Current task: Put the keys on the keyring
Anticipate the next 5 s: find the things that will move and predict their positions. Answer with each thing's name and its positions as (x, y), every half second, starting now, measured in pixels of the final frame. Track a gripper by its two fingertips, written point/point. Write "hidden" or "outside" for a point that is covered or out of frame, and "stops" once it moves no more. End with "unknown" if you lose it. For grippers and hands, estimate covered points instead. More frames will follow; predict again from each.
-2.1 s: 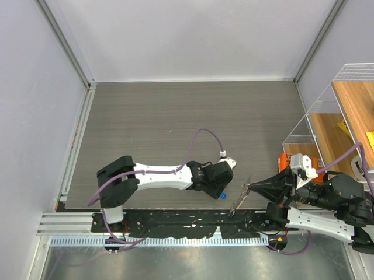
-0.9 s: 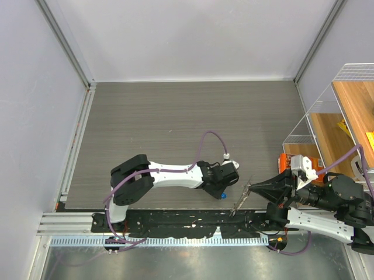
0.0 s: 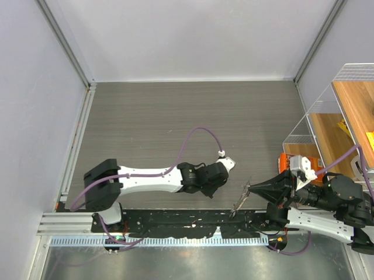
blue-tagged key: hidden hidden (207, 190) (204, 199) (203, 205) (204, 207) (203, 208) (203, 208) (203, 209) (203, 209) (205, 206)
large metal keyring with tagged keys: (242, 197) (237, 202) (229, 206) (222, 213) (215, 216) (210, 215) (207, 217) (205, 217) (205, 216) (204, 213) (206, 209)
robot's left gripper: (214, 189)/(214, 189) (213, 189)/(213, 189) (208, 190)/(208, 190) (205, 199)/(205, 199) (204, 207)/(204, 207) (204, 207)/(204, 207) (204, 208)/(204, 208) (204, 210)/(204, 210) (203, 211)/(203, 211) (203, 211)/(203, 211) (205, 206)/(204, 212)
robot's right gripper: (248, 187)/(248, 187) (242, 191)/(242, 191) (232, 196)/(232, 195) (220, 204)/(220, 204) (217, 209)/(217, 208) (213, 209)/(213, 209) (208, 210)/(208, 209) (207, 209)/(207, 209) (207, 207)/(206, 207) (207, 202)/(207, 202) (208, 198)/(208, 198)

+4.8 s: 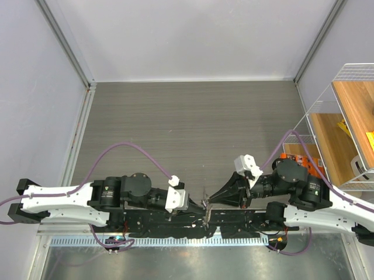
blue-tagged key: (204, 207) (206, 204) (206, 198) (205, 194) (203, 195) (202, 195) (204, 194) (206, 192) (207, 190) hidden hidden
large metal keyring with tagged keys: (206, 209) (206, 209) (205, 202) (204, 199) (203, 200) (202, 201) (204, 200) (206, 196) (205, 197) (202, 204) (200, 206)
robot's left gripper: (204, 211)/(204, 211) (201, 191)/(202, 203) (198, 188)/(200, 203) (201, 187)/(203, 203) (203, 188)/(204, 199) (203, 190)/(204, 197) (205, 193)/(205, 193) (208, 192)/(208, 192) (207, 193)/(207, 193) (205, 201)/(205, 201) (204, 202)/(204, 202)
robot's right gripper: (208, 199)/(208, 199) (210, 198)/(210, 198) (209, 193)/(209, 193) (208, 189)/(208, 189) (204, 190)/(204, 189) (204, 191)/(204, 191) (204, 192)/(204, 191) (208, 194)/(208, 191) (219, 195)/(217, 181) (209, 199)/(208, 189) (209, 200)/(208, 191)

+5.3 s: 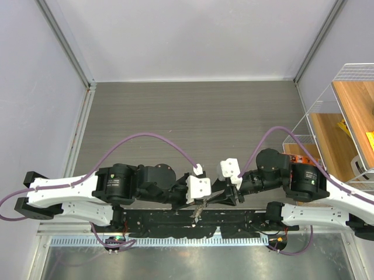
blue-tagged key: hidden hidden hidden (205, 204) (208, 196) (207, 194) (209, 193) (208, 192) stops
large metal keyring with tagged keys: (199, 207) (199, 206) (201, 208) (206, 208) (208, 198) (206, 199) (208, 200) (208, 196) stops
robot's left gripper: (204, 202)/(204, 202) (204, 200)/(204, 200) (203, 194)/(204, 197) (200, 181)/(202, 189) (202, 187)/(203, 196) (206, 190)/(207, 194) (206, 190)/(207, 194) (207, 192)/(207, 192) (207, 191)/(207, 194) (204, 185)/(206, 197) (205, 187)/(206, 191)
robot's right gripper: (207, 201)/(206, 192) (204, 200)/(204, 197) (204, 197)/(204, 197) (208, 198)/(208, 198) (210, 191)/(210, 191) (208, 189)/(208, 189) (210, 188)/(210, 188) (208, 188)/(208, 188) stops

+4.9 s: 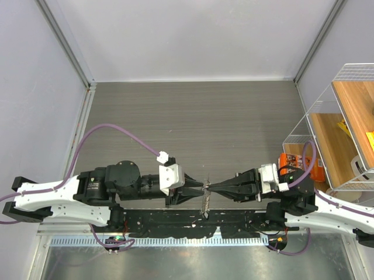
blue-tagged key: (206, 190) (206, 190) hidden hidden hidden hidden hidden hidden (207, 199) (207, 194) (206, 191)
large metal keyring with tagged keys: (206, 196) (206, 196) (207, 198) (206, 210) (207, 207) (206, 208) (206, 209) (206, 206) (207, 204) (207, 200) (207, 200)
robot's left gripper: (204, 186)/(205, 192) (207, 189)/(207, 189) (206, 193)/(206, 193) (207, 204)/(207, 204) (206, 203)/(206, 203) (206, 202)/(206, 202) (206, 200)/(206, 200) (206, 195)/(206, 200) (204, 187)/(205, 195) (206, 191)/(206, 196) (206, 191)/(206, 193)
robot's right gripper: (206, 186)/(206, 186) (206, 187)/(206, 187) (214, 195)/(213, 180) (210, 199)/(210, 187) (211, 201)/(210, 191) (207, 202)/(206, 194) (206, 200)/(205, 198) (207, 198)/(207, 198) (209, 195)/(208, 194) (209, 188)/(209, 188) (209, 186)/(209, 185)

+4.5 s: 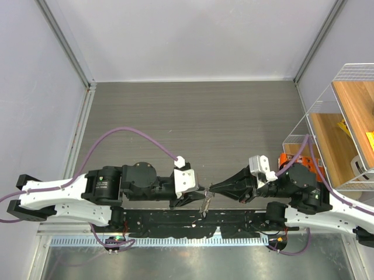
blue-tagged key: (207, 193) (206, 191) (206, 188) (206, 186) (206, 181) (206, 181) (205, 183) (205, 186) (205, 188) (205, 187) (205, 185)
large metal keyring with tagged keys: (207, 200) (207, 200) (207, 197) (207, 194) (207, 187) (205, 186) (205, 188) (205, 191) (205, 196) (205, 196) (205, 193)
robot's left gripper: (206, 191)/(207, 196) (206, 191)/(206, 193) (205, 188)/(205, 188) (205, 187)/(205, 187) (205, 186)/(205, 186) (202, 183)/(202, 186) (196, 174)/(200, 191) (201, 181)/(202, 190) (204, 188)/(204, 189) stops
robot's right gripper: (209, 187)/(209, 187) (209, 185)/(209, 185) (208, 185)/(208, 185) (207, 184)/(207, 183) (210, 175)/(210, 175) (209, 174)/(209, 174) (208, 178)/(208, 177) (207, 183)/(207, 183) (206, 185)/(206, 184) (208, 182)/(208, 182) (205, 179)/(205, 179)

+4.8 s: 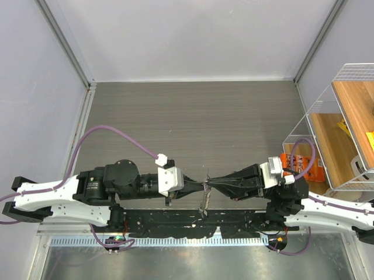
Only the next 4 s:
blue-tagged key: (206, 185) (205, 184) (204, 183) hidden hidden hidden hidden (185, 134) (185, 134)
large metal keyring with tagged keys: (206, 193) (205, 192) (204, 186) (204, 174) (196, 166) (189, 159) (187, 155) stops
robot's left gripper: (205, 187)/(205, 187) (204, 186)/(204, 186) (200, 179)/(201, 192) (184, 173)/(188, 189) (175, 176)/(180, 191) (172, 177)/(177, 192) (175, 178)/(180, 193) (171, 170)/(179, 191) (157, 153)/(173, 176)
robot's right gripper: (207, 179)/(207, 179) (205, 178)/(205, 178) (207, 171)/(207, 171) (205, 159)/(205, 158) (199, 152)/(199, 152) (192, 140)/(193, 140) (186, 130)/(195, 127) (184, 116)/(204, 110) (204, 116)/(226, 112)

